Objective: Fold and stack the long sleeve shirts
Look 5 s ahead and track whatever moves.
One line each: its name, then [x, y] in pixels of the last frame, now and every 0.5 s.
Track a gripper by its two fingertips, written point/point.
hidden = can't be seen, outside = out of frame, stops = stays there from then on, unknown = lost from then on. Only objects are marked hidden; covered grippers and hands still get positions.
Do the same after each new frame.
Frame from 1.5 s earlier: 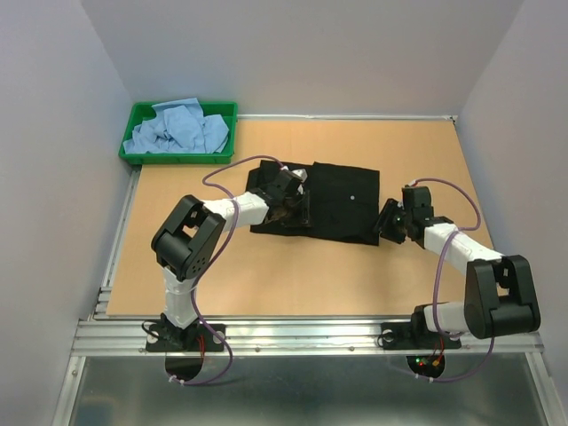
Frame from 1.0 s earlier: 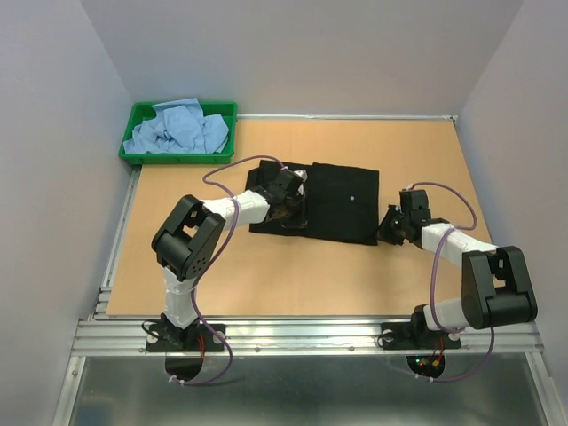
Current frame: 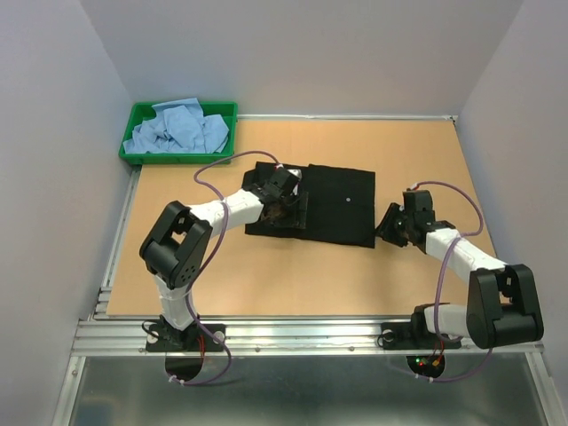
black button-up shirt: [310, 205] [309, 205] [308, 204] [307, 204] [306, 204] [306, 204] [306, 204] [299, 198] [298, 198] [299, 200] [303, 201]
robot's left gripper: [285, 225]/[306, 227] [303, 205]/[319, 206] [298, 223]/[312, 225] [273, 225]/[294, 228] [334, 217]/[355, 233] [362, 232]/[379, 249] [363, 238]/[368, 241] [349, 237]/[349, 237] [349, 236]/[349, 236] [352, 237]/[352, 237] [341, 223]/[361, 233]
robot's right gripper: [373, 233]/[381, 237] [351, 210]/[357, 213] [341, 237]/[346, 240] [354, 216]/[370, 221] [389, 195]/[415, 209] [396, 205]/[420, 222] [395, 208]/[419, 226] [373, 206]/[394, 223] [352, 201]/[365, 219] [346, 200]/[351, 210] [348, 206]/[348, 206]

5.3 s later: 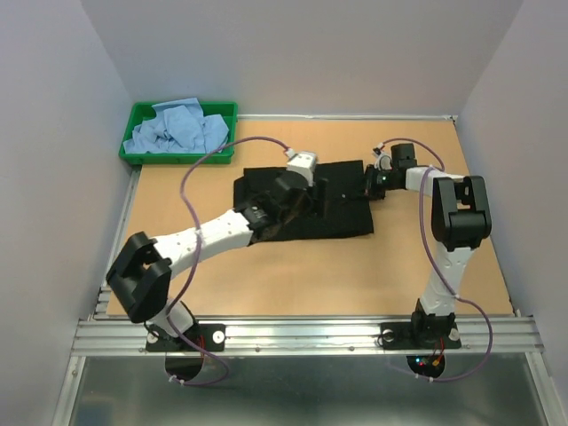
black button-up shirt: [304, 202] [329, 201] [332, 202] [334, 203] [333, 203] [328, 204] [321, 205] [316, 206] [314, 207] stops
robot's left gripper: [303, 197]/[327, 203] [239, 217]/[259, 210] [259, 218]/[272, 211] [266, 217]/[275, 213] [277, 216]/[278, 215] stops
robot's right gripper: [353, 198]/[353, 198] [373, 190]/[373, 190] [378, 185]/[378, 185] [379, 176]/[379, 176] [371, 175]/[372, 175] [362, 170]/[362, 170] [332, 180]/[332, 180] [311, 200]/[311, 200] [295, 208]/[304, 203] [292, 206]/[296, 204] [288, 204]/[294, 202]

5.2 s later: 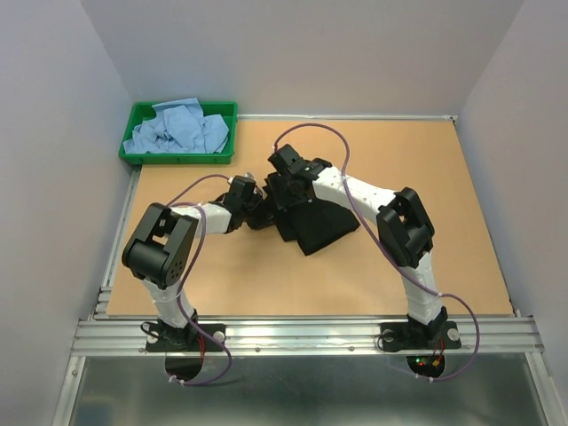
black button-up shirt: [311, 207] [311, 208] [309, 207] [303, 210] [300, 210] [302, 209] [309, 208] [311, 210] stops
robot's left gripper: [277, 221]/[277, 221] [252, 213]/[267, 202] [289, 163]/[298, 158] [286, 199]/[293, 195] [278, 196]/[285, 193] [278, 199]/[285, 195] [278, 203]/[284, 199] [279, 208]/[286, 204] [279, 214]/[285, 210] [279, 214]/[286, 210] [276, 218]/[283, 214]
robot's right gripper: [282, 204]/[298, 199] [302, 181]/[320, 179] [308, 219]/[312, 219] [302, 249]/[305, 250] [307, 226]/[311, 227] [319, 236]/[321, 238] [326, 198]/[330, 200] [293, 190]/[298, 194] [297, 178]/[302, 182] [270, 171]/[275, 175] [277, 166]/[283, 173]

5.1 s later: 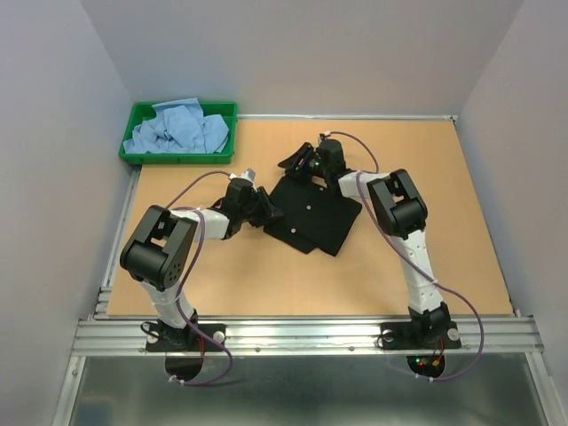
black button-up shirt: [312, 215] [308, 215] [307, 215] [308, 213] [295, 217] [293, 217] [295, 217] [296, 217] [288, 213] [277, 216] [277, 216]
robot's left gripper: [276, 218]/[283, 214] [267, 210]/[283, 204] [269, 213]/[289, 205] [274, 213]/[293, 207] [277, 182]/[299, 183] [256, 188]/[275, 183] [262, 232]/[273, 228] [257, 231]/[270, 227] [237, 214]/[255, 211] [233, 194]/[259, 194] [300, 222]/[321, 241]
robot's right gripper: [281, 164]/[287, 170] [313, 146]/[320, 151] [341, 189]/[352, 191] [341, 219]/[352, 220] [296, 270]/[306, 267] [308, 235]/[321, 232] [319, 221]/[332, 219] [332, 193]/[344, 194] [327, 208]/[332, 209] [323, 214]/[339, 218] [360, 196]/[387, 205]

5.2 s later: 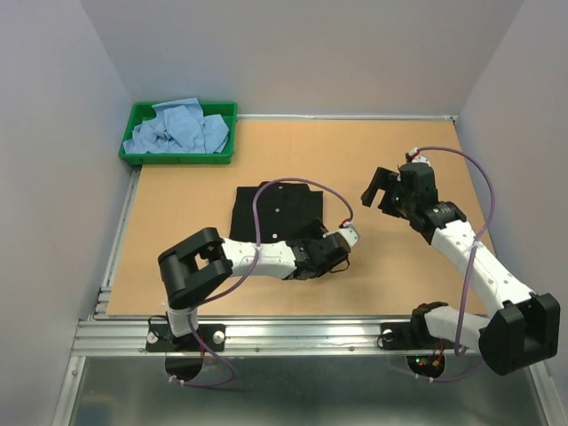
black button-up shirt: [277, 216] [277, 216] [275, 214] [274, 213] [275, 215] [272, 215] [269, 216] [268, 217] [267, 219] [268, 222] [287, 224]
robot's left gripper: [303, 235]/[319, 256] [307, 232]/[316, 245] [307, 238]/[307, 238] [306, 235]/[306, 235] [307, 237]/[307, 237] [308, 234]/[308, 234] [299, 225]/[299, 225] [299, 229]/[299, 229] [301, 230]/[301, 230] [289, 231]/[307, 238] [236, 194]/[264, 194]
robot's right gripper: [365, 195]/[392, 205] [368, 198]/[396, 207] [355, 201]/[378, 214] [327, 205]/[341, 221] [300, 208]/[312, 222] [294, 206]/[304, 220] [303, 206]/[316, 221] [297, 203]/[309, 217] [284, 202]/[294, 214] [293, 218]/[293, 218] [307, 218]/[307, 218]

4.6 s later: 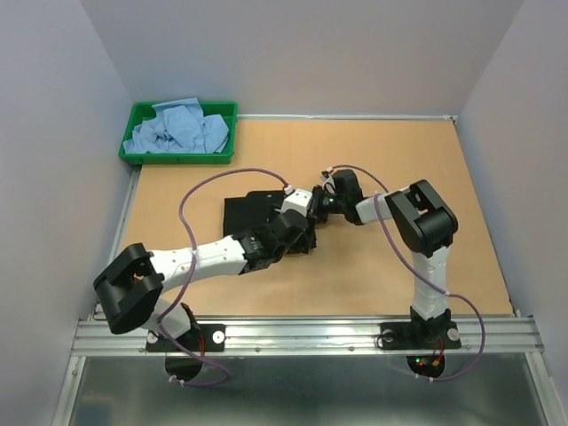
black button-up shirt: [269, 223] [292, 225] [349, 202] [403, 182] [415, 188] [401, 201] [385, 202] [384, 205] [357, 212] [332, 218] [315, 223]
robot's left gripper: [286, 226]/[308, 234] [220, 193]/[249, 190] [197, 199]/[225, 193] [194, 199]/[222, 192] [194, 199]/[222, 192] [194, 199]/[222, 192] [194, 199]/[221, 192] [197, 198]/[224, 192] [205, 199]/[232, 194] [222, 203]/[246, 196] [252, 220]/[275, 214]
robot's right gripper: [293, 218]/[293, 218] [314, 216]/[314, 216] [357, 195]/[358, 194] [431, 151]/[431, 151] [431, 155]/[431, 155] [372, 200]/[372, 200] [320, 208]/[335, 196] [354, 195]/[360, 193] [342, 225]/[344, 225] [275, 232]/[281, 232] [327, 192]/[339, 195]

